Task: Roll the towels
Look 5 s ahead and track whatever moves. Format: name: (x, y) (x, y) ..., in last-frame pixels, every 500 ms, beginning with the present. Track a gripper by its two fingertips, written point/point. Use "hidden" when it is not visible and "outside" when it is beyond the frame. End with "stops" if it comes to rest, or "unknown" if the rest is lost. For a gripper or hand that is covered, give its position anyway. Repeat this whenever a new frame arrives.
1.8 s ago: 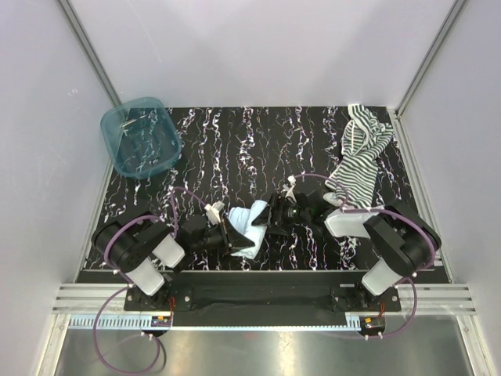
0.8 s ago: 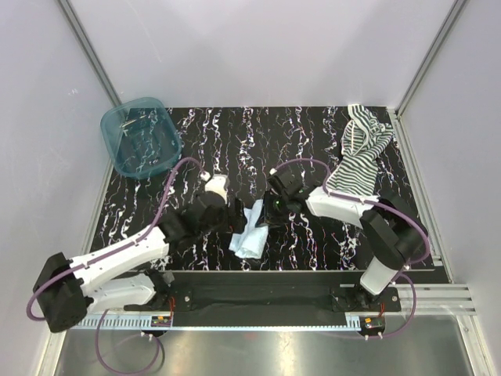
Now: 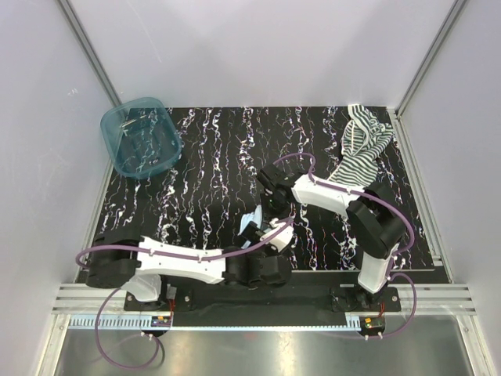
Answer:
light blue towel: (251, 230) (251, 229) (249, 227) (246, 227) (243, 227) (242, 227) (245, 220) (248, 205) (247, 192) (242, 187) (237, 182)
robot's left gripper: (250, 233)/(274, 249) (250, 244)/(267, 254) (248, 242)/(257, 246) (238, 241)/(245, 241) (242, 241)/(247, 240) (241, 241)/(250, 239) (232, 239)/(248, 238) (223, 221)/(241, 221) (229, 200)/(239, 201) (235, 191)/(239, 192) (239, 187)/(237, 187)
robot's right gripper: (264, 231)/(267, 231) (263, 233)/(267, 233) (262, 214)/(284, 216) (261, 210)/(280, 215) (249, 222)/(263, 229) (242, 226)/(246, 228) (244, 225)/(248, 226) (248, 206)/(252, 207) (249, 195)/(252, 195) (247, 191)/(250, 191) (237, 183)/(239, 183)

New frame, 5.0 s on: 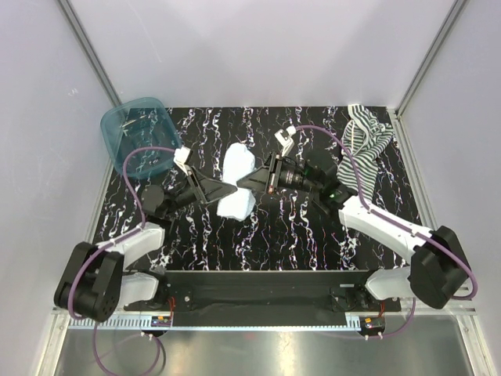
light blue towel: (237, 182) (241, 179) (233, 172) (186, 130) (156, 140) (148, 145) (169, 142) (178, 115) (181, 124) (185, 132) (189, 141)
translucent teal bin: (141, 137) (141, 137) (141, 137) (141, 137) (141, 137) (141, 138) (150, 137) (163, 135) stops
robot's left gripper: (239, 187)/(237, 187) (240, 188)/(240, 188) (226, 179)/(231, 179) (185, 139)/(192, 138) (136, 132)/(145, 131) (138, 155)/(147, 155) (168, 147)/(175, 144) (176, 120)/(180, 115) (178, 142)/(184, 139) (192, 145)/(197, 144) (185, 149)/(197, 142)
robot's right gripper: (237, 183)/(239, 183) (243, 184)/(245, 184) (243, 180)/(256, 178) (254, 185)/(271, 183) (258, 201)/(274, 198) (257, 203)/(272, 201) (257, 202)/(273, 200) (257, 202)/(274, 201) (256, 203)/(272, 201) stops

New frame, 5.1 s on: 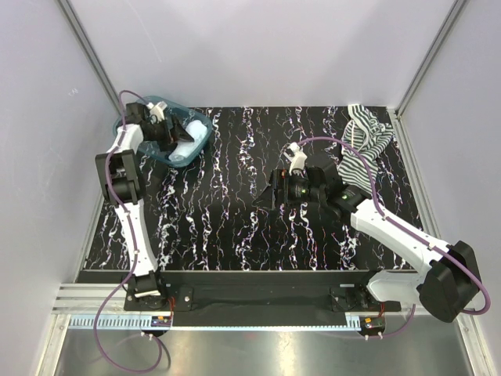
green and white striped towel: (359, 163) (359, 163) (359, 163) (359, 163) (359, 163) (353, 163) (322, 149) (321, 191) (325, 186) (325, 188) (315, 189)
robot's left gripper: (180, 147)/(192, 139) (159, 114)/(176, 107) (187, 157)/(212, 159) (190, 204)/(213, 206) (192, 205)/(216, 208) (192, 205)/(216, 208) (190, 202)/(213, 206) (215, 211)/(237, 219) (244, 204)/(268, 209) (263, 201)/(276, 203) (257, 205)/(257, 205)
robot's right gripper: (254, 203)/(270, 201) (259, 197)/(277, 196) (330, 147)/(347, 157) (355, 140)/(370, 148) (356, 147)/(361, 150) (348, 149)/(348, 149) (334, 64)/(334, 64) (363, 124)/(363, 124) (365, 117)/(365, 117) (362, 128)/(362, 128) (370, 131)/(370, 131)

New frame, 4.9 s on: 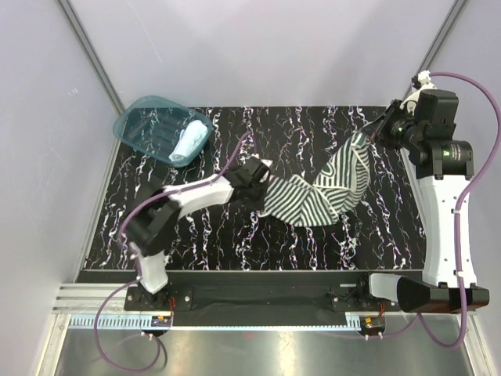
green and white striped towel: (322, 189) (295, 191) (274, 193) (274, 193) (275, 193) (277, 193) (275, 185) (262, 169) (268, 163) (280, 166) (277, 167)
robot's left gripper: (263, 208)/(263, 208) (225, 127)/(226, 127) (220, 171)/(240, 168) (192, 203)/(217, 200) (189, 218)/(210, 212) (200, 210)/(204, 209) (200, 198)/(200, 198) (158, 132)/(158, 132) (137, 137)/(137, 137) (154, 148)/(154, 148) (163, 123)/(163, 123)
robot's right gripper: (364, 130)/(364, 130) (359, 150)/(359, 150) (365, 164)/(365, 164) (362, 166)/(362, 166) (357, 168)/(357, 168) (355, 170)/(355, 170) (349, 165)/(349, 165) (390, 110)/(390, 110) (399, 134)/(399, 134) (401, 132)/(401, 132) (399, 106)/(399, 106)

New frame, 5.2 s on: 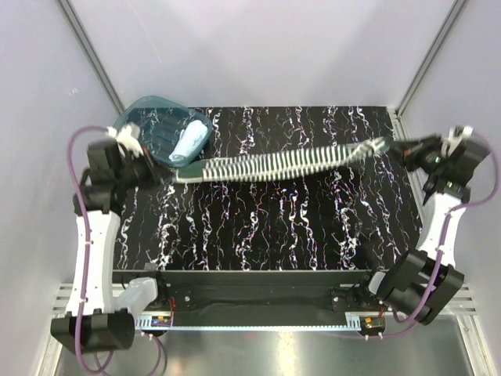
green and white striped towel: (279, 167) (278, 200) (279, 200) (279, 200) (279, 200) (280, 200) (280, 199) (280, 197) (280, 197) (281, 198) (282, 201)
robot's left gripper: (173, 173)/(173, 173) (162, 215)/(184, 205) (171, 212)/(193, 203) (178, 247)/(203, 236) (177, 261)/(200, 245) (183, 254)/(194, 247) (193, 238)/(193, 238) (188, 231)/(188, 231) stops
robot's right gripper: (387, 143)/(387, 143) (393, 173)/(390, 195) (358, 172)/(366, 191) (332, 182)/(349, 196) (326, 188)/(343, 200) (326, 187)/(343, 199) (352, 187)/(366, 203) (366, 214)/(373, 229) (380, 222)/(386, 237) (380, 229)/(385, 243) (384, 234)/(384, 234)

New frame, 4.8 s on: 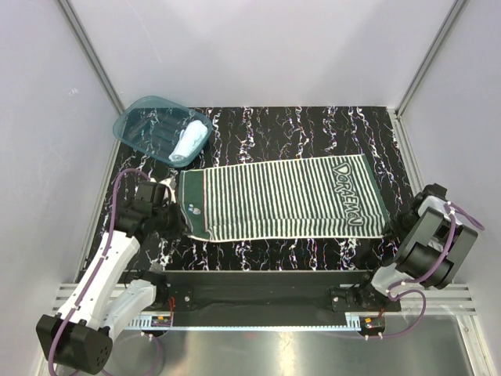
green and white striped towel: (282, 200) (282, 204) (280, 207) (276, 204) (278, 197) (277, 192) (276, 188) stops
robot's left gripper: (190, 232)/(190, 232) (189, 233)/(189, 233) (187, 246)/(187, 246) (184, 217)/(184, 217) (179, 195)/(179, 195) (175, 189)/(175, 189) (175, 183)/(175, 183) (175, 181)/(175, 181) (160, 181)/(175, 168) (154, 194)/(175, 180) (173, 206)/(195, 196)
robot's right gripper: (384, 235)/(384, 237) (387, 225)/(387, 225) (383, 215)/(383, 215) (386, 184)/(386, 184) (370, 166)/(370, 166) (362, 155)/(362, 155) (359, 154)/(359, 154) (358, 156)/(358, 156) (354, 143)/(362, 162) (366, 138)/(379, 158) (354, 178)/(359, 185)

